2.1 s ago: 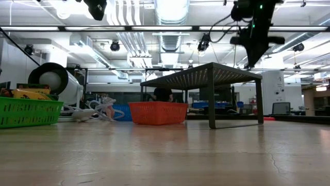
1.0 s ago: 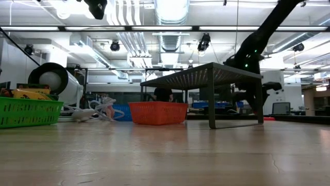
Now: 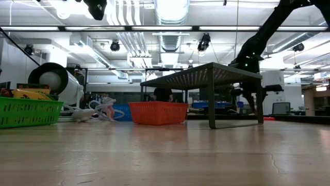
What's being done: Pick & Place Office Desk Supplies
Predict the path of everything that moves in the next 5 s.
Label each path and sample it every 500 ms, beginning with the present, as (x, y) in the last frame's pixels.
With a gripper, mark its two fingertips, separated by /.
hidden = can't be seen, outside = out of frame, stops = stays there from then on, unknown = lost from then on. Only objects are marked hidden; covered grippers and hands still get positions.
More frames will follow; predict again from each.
robot's right gripper: (254, 113)/(257, 112) (253, 113)/(256, 112) (252, 104)/(254, 103) (251, 105)/(253, 104) (244, 103)/(245, 102) (259, 106)/(260, 105) (255, 109)/(257, 108) (256, 116)/(257, 115) (259, 119)/(260, 118) stops

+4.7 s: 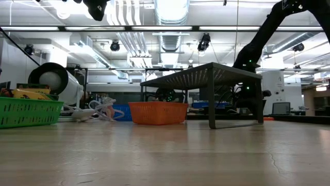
orange spiral band: (266, 119) (266, 119) (266, 119) (265, 119) (265, 119) (266, 118) (260, 112) (245, 88) (209, 51) (181, 43) (157, 57)
robot's right gripper: (258, 121)/(259, 120) (259, 119)/(260, 118) (258, 120)/(260, 119) (258, 122)/(260, 122) (260, 122)/(260, 121) (260, 122)/(260, 122) (255, 112)/(255, 112) (239, 88)/(240, 88) (206, 47)/(206, 47) (179, 35)/(179, 35) (155, 49)/(155, 49)

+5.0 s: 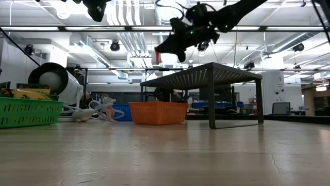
orange spiral band: (157, 57) (145, 55) (141, 31) (143, 22) (143, 20) (143, 18) (143, 18) (141, 20) (141, 18) (140, 18) (137, 20)
robot's left gripper: outside outside (114, 32)/(113, 32) (126, 22)/(125, 22) (141, 33)/(140, 33) (139, 28)/(138, 27) (139, 19)/(137, 17) (137, 23)/(134, 21) (138, 16)/(135, 14) (139, 17)/(136, 15) (138, 16)/(137, 16)
robot's right gripper: (155, 49)/(155, 49) (141, 51)/(141, 51) (142, 23)/(142, 23) (145, 13)/(145, 13) (144, 11)/(144, 11) (144, 12)/(144, 12) (144, 12)/(144, 13) (145, 14)/(145, 14) (145, 14)/(145, 14) (144, 12)/(144, 12) (141, 14)/(141, 14)

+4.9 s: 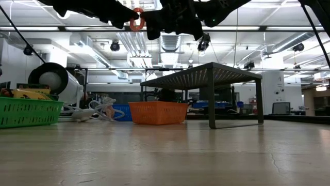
orange spiral band: (137, 20) (138, 20) (139, 21) (139, 22) (134, 28) (129, 35) (126, 48) (133, 75) (130, 92) (127, 102) hidden
robot's left gripper: (138, 17)/(137, 15) (138, 16)/(137, 16) (138, 16)/(137, 16) (138, 19)/(137, 19) (137, 28)/(136, 28) (129, 32)/(129, 32) (125, 45)/(125, 45) (138, 74)/(138, 73) (130, 91)/(131, 91) (128, 97)/(129, 97) (125, 113)/(126, 113)
robot's right gripper: (141, 14)/(141, 14) (141, 14)/(141, 14) (143, 12)/(140, 15) (146, 9)/(138, 17) (148, 13)/(141, 21) (158, 30)/(153, 39) (154, 21)/(147, 30) (146, 13)/(138, 24) (142, 27)/(135, 36) (136, 17)/(133, 25) (136, 14)/(133, 22)

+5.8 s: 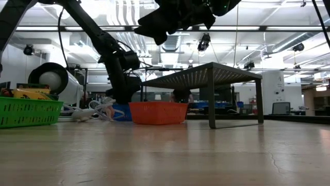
robot's left gripper: (127, 111)/(130, 111) (128, 110)/(132, 110) (130, 105)/(134, 105) (126, 73)/(130, 73) (126, 21)/(129, 16) outside outside outside outside stops
robot's right gripper: (138, 22)/(135, 30) (138, 22)/(135, 30) (139, 24)/(136, 32) (144, 30)/(140, 38) (179, 9)/(175, 21) outside/(210, 15) (252, 29)/(257, 47) (316, 50)/outside outside outside outside

